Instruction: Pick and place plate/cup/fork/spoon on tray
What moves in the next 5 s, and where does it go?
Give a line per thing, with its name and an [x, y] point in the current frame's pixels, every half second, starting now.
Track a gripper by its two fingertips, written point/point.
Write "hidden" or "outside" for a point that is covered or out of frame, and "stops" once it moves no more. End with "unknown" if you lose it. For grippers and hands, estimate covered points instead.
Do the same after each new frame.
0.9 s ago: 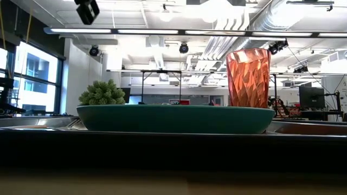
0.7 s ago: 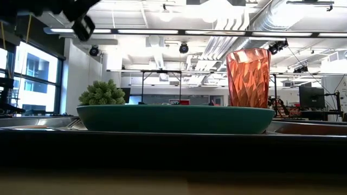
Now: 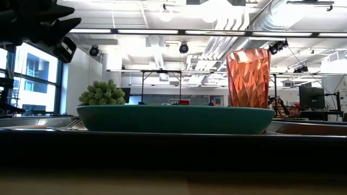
robot's left gripper: [79, 18]/[74, 11] [70, 4]/outside outside [70, 5]/outside [70, 7]/[63, 1] [75, 11]/[70, 7] [78, 14]/[74, 10] stops
robot's right gripper: outside outside outside outside [284, 25]/[282, 30] [277, 32]/[275, 37] [274, 41]/[272, 46] [274, 46]/[271, 50] stops

